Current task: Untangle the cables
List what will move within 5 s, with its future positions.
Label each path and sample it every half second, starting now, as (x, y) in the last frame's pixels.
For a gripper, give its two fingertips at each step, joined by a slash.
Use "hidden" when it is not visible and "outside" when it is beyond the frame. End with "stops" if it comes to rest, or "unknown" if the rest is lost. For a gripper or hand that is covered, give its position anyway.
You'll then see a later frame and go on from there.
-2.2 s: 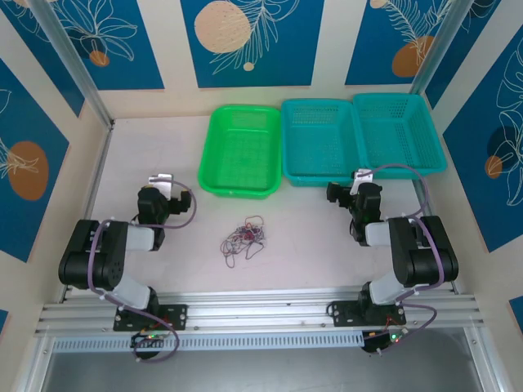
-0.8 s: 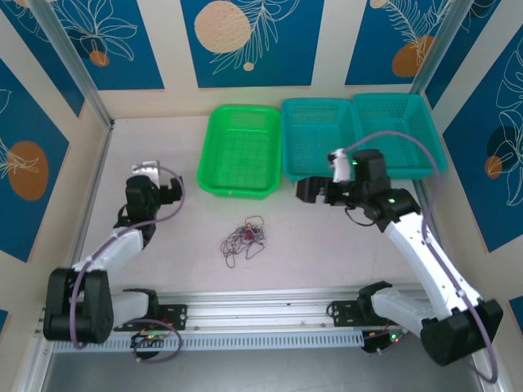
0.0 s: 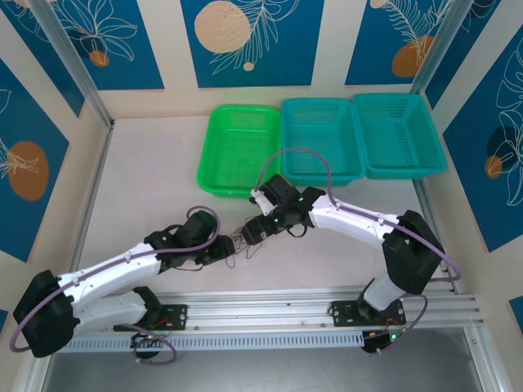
black cable: (239, 246) (239, 246) (233, 237) (234, 223) (211, 211) (154, 178) (143, 130) (191, 86) (235, 139) (235, 155) (238, 157)
black cable: (245, 242) (245, 242) (246, 231) (286, 229) (324, 243) (343, 248) (341, 243) stops
black cable: (244, 238) (244, 238) (247, 228) (287, 225) (327, 239) (346, 244) (343, 240) stops
red cable: (248, 234) (248, 234) (251, 229) (293, 227) (333, 246) (351, 253) (348, 247) stops
white cable: (247, 238) (247, 238) (249, 231) (291, 229) (330, 243) (349, 248) (346, 243) stops
robot's left gripper: (222, 253)/(232, 249) (234, 259)/(234, 259) (214, 253)/(214, 253) (178, 219)/(178, 219) (146, 203)/(146, 203) (125, 173)/(125, 173) (110, 78)/(110, 78) (184, 29)/(184, 29) (211, 98)/(211, 98) (206, 115)/(233, 113) (151, 100)/(186, 103)
robot's right gripper: (248, 236)/(270, 223) (246, 240)/(267, 227) (254, 232)/(258, 230) (290, 229)/(295, 228) (337, 238)/(343, 241) (348, 240)/(354, 244) (346, 232)/(350, 235) stops

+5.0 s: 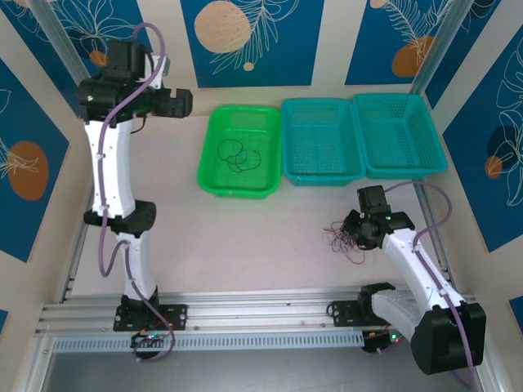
black cable: (342, 239) (326, 233) (319, 229) (311, 225) (300, 225) (286, 225) (275, 223) (269, 206) (255, 179) (228, 157) (208, 138)
black cable: (344, 237) (330, 230) (325, 228) (319, 226) (306, 224) (289, 220) (277, 217) (302, 227) (319, 226) (328, 224) (329, 223)
red cable: (349, 244) (334, 234) (329, 232) (325, 229) (310, 225) (291, 219) (277, 215) (297, 231) (317, 232) (330, 231) (334, 231)
white cable: (346, 241) (331, 233) (327, 231) (320, 229) (306, 228) (288, 225) (275, 222) (303, 233) (324, 237) (337, 239) (340, 241)
robot's left gripper: (152, 99)/(187, 103) (143, 168)/(177, 172) (213, 192)/(233, 196) (249, 200)/(267, 213) (255, 190)/(270, 208) (256, 207)/(265, 222) (259, 207)/(259, 207) (243, 189)/(243, 189) (216, 156)/(216, 156) (183, 113)/(183, 113) (174, 63)/(174, 63)
robot's right gripper: (347, 229)/(352, 232) (329, 220)/(334, 223) (324, 216)/(344, 227) (317, 222)/(319, 223) (298, 216)/(299, 216) (282, 213)/(283, 213) (280, 215)/(281, 215) (303, 229)/(307, 230) (320, 232)/(324, 234) (338, 240)/(345, 244) (329, 218)/(351, 231)

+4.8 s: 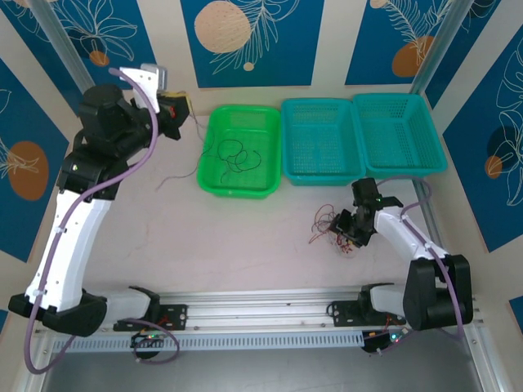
black cable: (202, 150) (217, 118) (224, 124) (240, 150) (241, 155) (243, 160) stops
black cable: (329, 224) (329, 223) (329, 223) (329, 223) (329, 223) (328, 223) (318, 217) (293, 201) (284, 197) stops
red cable: (333, 231) (334, 231) (334, 231) (333, 231) (331, 230) (328, 229) (317, 222) (292, 207) (283, 203) stops
white cable: (341, 241) (340, 240) (340, 240) (339, 239) (336, 238) (333, 236) (320, 228) (289, 209) (279, 206) stops
robot's left gripper: (186, 97)/(186, 97) (179, 42)/(179, 42) (209, 64)/(209, 64) (212, 104)/(230, 108) (199, 111)/(225, 119) (206, 144)/(229, 158) (213, 146)/(234, 160) (246, 163)/(260, 180) (261, 180)/(266, 187) (267, 186)/(269, 188) (271, 184)/(273, 186)
robot's right gripper: (334, 231)/(347, 239) (333, 202)/(355, 218) (338, 200)/(359, 217) (340, 202)/(361, 219) (339, 210)/(359, 228) (330, 229)/(348, 245) (331, 230)/(332, 230) (301, 207)/(302, 207) (289, 203)/(289, 203) stops

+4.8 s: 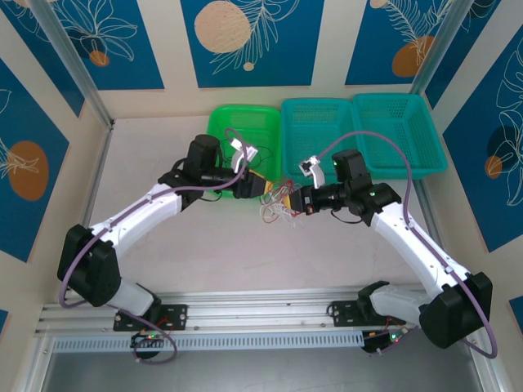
black cable: (281, 195) (282, 195) (282, 195) (292, 200) (308, 208) (303, 198) (295, 188) (293, 185) (291, 183) (288, 183) (286, 184)
red cable: (280, 202) (281, 201) (282, 199) (290, 205) (305, 214) (303, 205) (295, 195) (293, 193) (291, 191) (287, 191) (285, 191)
white cable: (278, 204) (279, 204) (280, 205) (290, 209) (304, 215) (298, 206) (290, 199) (287, 198) (285, 197) (281, 197) (279, 197)
robot's left gripper: (268, 183)/(273, 187) (273, 187)/(273, 187) (275, 185)/(277, 185) (276, 184)/(276, 184) (248, 151)/(248, 151) (259, 166)/(261, 168) (284, 179)/(286, 182) (276, 177)/(280, 178) (271, 168)/(273, 169) (270, 175)/(272, 175) (271, 179)/(273, 179)
robot's right gripper: (285, 201)/(286, 201) (287, 200)/(288, 200) (288, 198)/(289, 198) (291, 201)/(292, 201) (327, 224)/(328, 225) (307, 201)/(308, 201) (297, 193)/(298, 193) (296, 194)/(297, 194) (294, 190)/(295, 190) (289, 189)/(290, 189) (288, 189)/(289, 189)

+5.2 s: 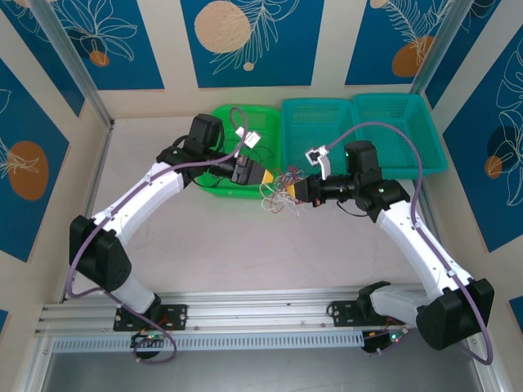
black cable: (286, 184) (307, 184) (314, 194) (320, 188) (318, 185) (306, 188) (297, 190) (297, 189) (297, 190) (297, 190) (310, 188)
red cable: (285, 191) (296, 181) (299, 185) (312, 191) (309, 197) (294, 206) (281, 212) (284, 210) (284, 210) (284, 210) (291, 221)
white cable: (279, 197) (299, 192) (308, 199) (311, 195) (308, 194) (297, 198) (289, 202) (289, 201) (289, 201) (289, 201) (311, 217)
robot's left gripper: (272, 180)/(273, 180) (271, 177)/(271, 177) (265, 169)/(265, 169) (256, 170)/(256, 170) (240, 176)/(248, 184) (287, 170)/(294, 174) (294, 175)/(300, 176) (291, 178)/(297, 179) (297, 181)/(302, 182) (301, 183)/(302, 183) (301, 176)/(301, 176)
robot's right gripper: (288, 189)/(289, 188) (295, 186)/(296, 186) (323, 207)/(328, 209) (333, 199)/(334, 200) (316, 194)/(317, 194) (300, 201)/(301, 201) (300, 200)/(301, 200) (300, 200)/(301, 200) (300, 200)/(301, 200) (299, 200)/(301, 200) (309, 213)/(312, 214)

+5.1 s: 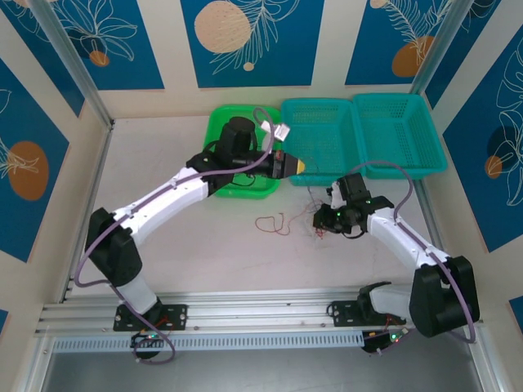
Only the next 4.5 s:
black cable: (313, 188) (319, 194) (325, 200) (329, 206) (323, 211) (316, 215) (311, 219) (309, 218) (313, 221) (319, 224)
red cable: (293, 224) (300, 225) (307, 226) (312, 227) (308, 225) (305, 223) stops
white cable: (316, 221) (324, 220) (332, 220) (337, 218) (332, 215) (328, 212) (324, 210) (324, 211) stops
robot's left gripper: (302, 167)/(302, 167) (287, 122)/(287, 122) (208, 33)/(208, 33) (267, 90)/(273, 97) (319, 157)/(324, 172) (329, 177)/(338, 182) (329, 182)/(337, 186) (329, 190)/(333, 191) (310, 168)/(310, 168) (288, 120)/(288, 120)
robot's right gripper: (315, 223)/(319, 224) (325, 227)/(329, 229) (336, 239)/(340, 242) (335, 222)/(336, 223) (323, 209)/(324, 209) (323, 208)/(324, 208) (323, 210)/(324, 210) (325, 212)/(326, 212) (328, 206)/(330, 207) (325, 225)/(332, 229)

